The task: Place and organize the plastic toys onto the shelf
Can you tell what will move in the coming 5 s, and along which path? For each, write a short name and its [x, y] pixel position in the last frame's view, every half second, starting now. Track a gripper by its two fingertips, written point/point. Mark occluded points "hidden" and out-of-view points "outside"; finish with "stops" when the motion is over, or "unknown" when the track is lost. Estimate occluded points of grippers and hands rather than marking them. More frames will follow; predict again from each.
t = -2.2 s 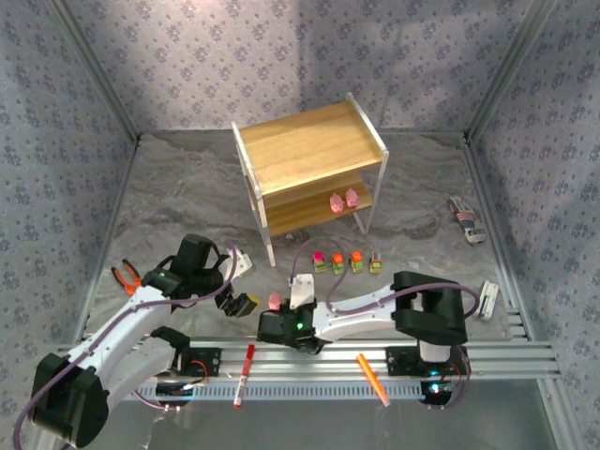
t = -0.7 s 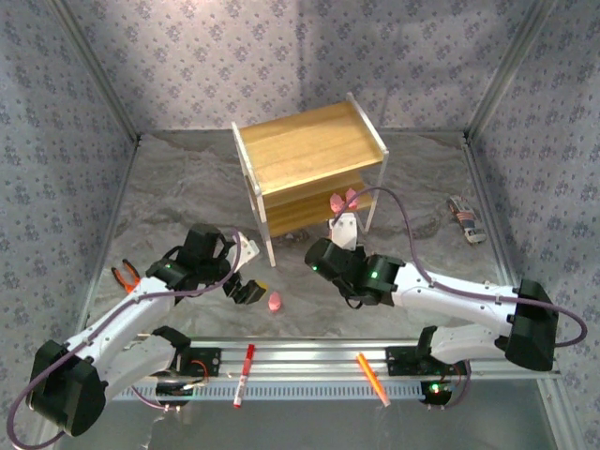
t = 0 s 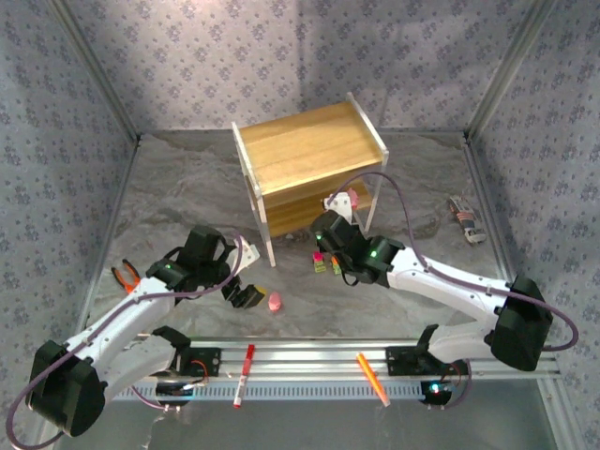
robot's left gripper: [251, 264]/[265, 292] [249, 264]/[263, 293] [247, 270]/[261, 299] [247, 270]/[261, 298] [247, 270]/[261, 298] [247, 270]/[261, 298] [247, 269]/[261, 298] [246, 269]/[261, 297] [243, 273]/[257, 301] [240, 281]/[252, 311] [235, 276]/[247, 306]
robot's right gripper: [323, 223]/[334, 222] [321, 216]/[331, 215] [319, 211]/[330, 210] [316, 211]/[327, 209] [315, 212]/[326, 210] [314, 213]/[328, 210] [314, 212]/[329, 209] [314, 216]/[330, 212] [314, 240]/[330, 236] [298, 271]/[315, 266] [279, 296]/[297, 291]

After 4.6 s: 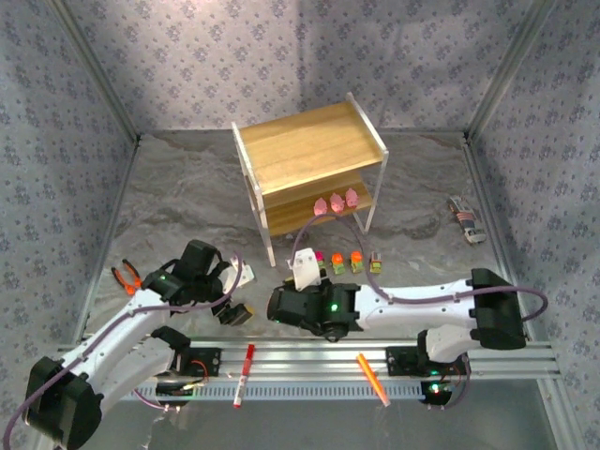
robot's left gripper: [239, 281]/[251, 310] [233, 276]/[246, 305] [230, 280]/[242, 309] [230, 280]/[242, 309] [230, 280]/[242, 309] [230, 278]/[242, 307] [232, 278]/[244, 306] [243, 278]/[254, 307] [247, 268]/[261, 296] [243, 258]/[262, 283] [242, 257]/[261, 283]
robot's right gripper: [294, 278]/[312, 273] [274, 300]/[292, 295] [267, 306]/[287, 302] [263, 304]/[284, 301] [264, 304]/[284, 302] [272, 302]/[284, 302] [277, 302]/[286, 301] [294, 294]/[303, 293] [316, 272]/[325, 271] [324, 249]/[333, 249] [308, 234]/[317, 233]

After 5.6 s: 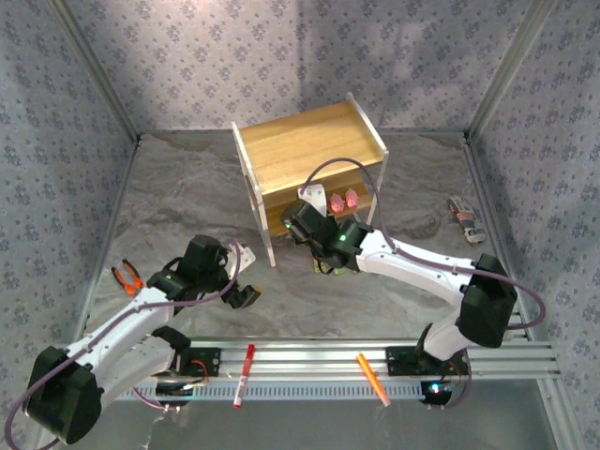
robot's left gripper: [240, 263]/[258, 289] [239, 264]/[258, 290] [239, 264]/[258, 290] [239, 264]/[258, 290] [239, 264]/[258, 290] [239, 264]/[258, 290] [239, 264]/[258, 290] [239, 264]/[258, 290] [243, 266]/[261, 292] [255, 262]/[271, 291] [263, 270]/[276, 300]
robot's right gripper: [303, 217]/[312, 216] [300, 218]/[309, 216] [298, 215]/[307, 214] [298, 215]/[308, 213] [296, 215]/[307, 213] [294, 215]/[308, 213] [293, 215]/[309, 213] [293, 218]/[310, 215] [303, 230]/[321, 227] [328, 252]/[349, 250] [365, 263]/[387, 265]

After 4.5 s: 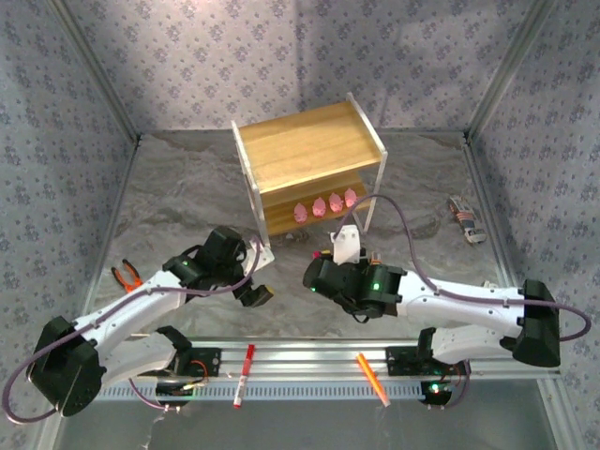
robot's left gripper: [255, 262]/[271, 291] [263, 270]/[276, 300] [272, 264]/[286, 293] [275, 265]/[290, 293] [274, 264]/[289, 293] [276, 265]/[290, 294] stops
robot's right gripper: [329, 252]/[349, 250] [365, 263]/[387, 265] [383, 270]/[408, 276] [375, 273]/[397, 277] [374, 267]/[392, 270] [369, 263]/[387, 265] [371, 262]/[386, 264] [371, 260]/[384, 262] [370, 258]/[381, 259] stops

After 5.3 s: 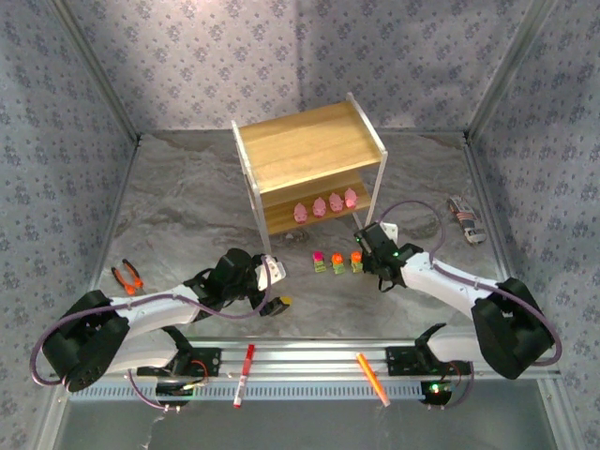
robot's right gripper: [373, 258]/[381, 259] [373, 250]/[380, 251] [367, 226]/[375, 226] [367, 203]/[376, 202] [349, 166]/[358, 164] [354, 149]/[364, 147] [352, 145]/[361, 143] [353, 148]/[362, 146] [348, 149]/[362, 145] [347, 143]/[366, 139] [361, 161]/[385, 155]

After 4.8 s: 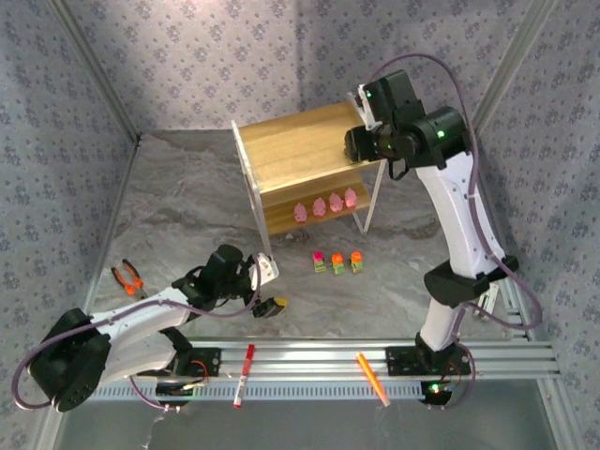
robot's left gripper: [275, 270]/[286, 301] [275, 268]/[290, 297] [269, 261]/[289, 287] [269, 261]/[288, 288] [273, 268]/[289, 297] stops
robot's right gripper: [355, 145]/[376, 140] [369, 210]/[393, 204] [361, 256]/[383, 253] [357, 266]/[375, 265] [354, 262]/[370, 262] [354, 260]/[369, 259] [352, 262]/[367, 261] [351, 263]/[365, 262] [351, 265]/[365, 264] stops

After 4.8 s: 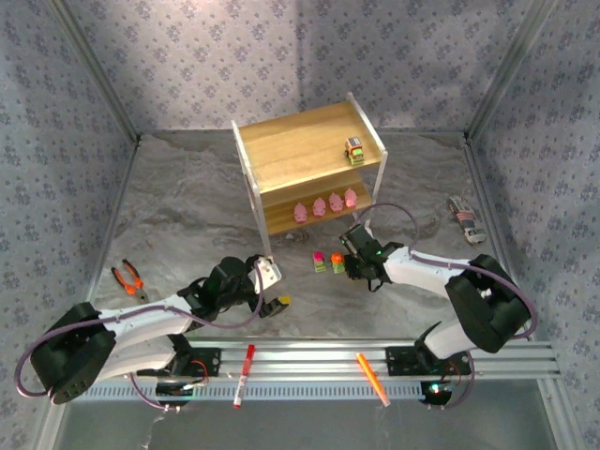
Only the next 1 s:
robot's right gripper: [352, 266]/[362, 265] [353, 262]/[362, 260] [349, 249]/[360, 247]

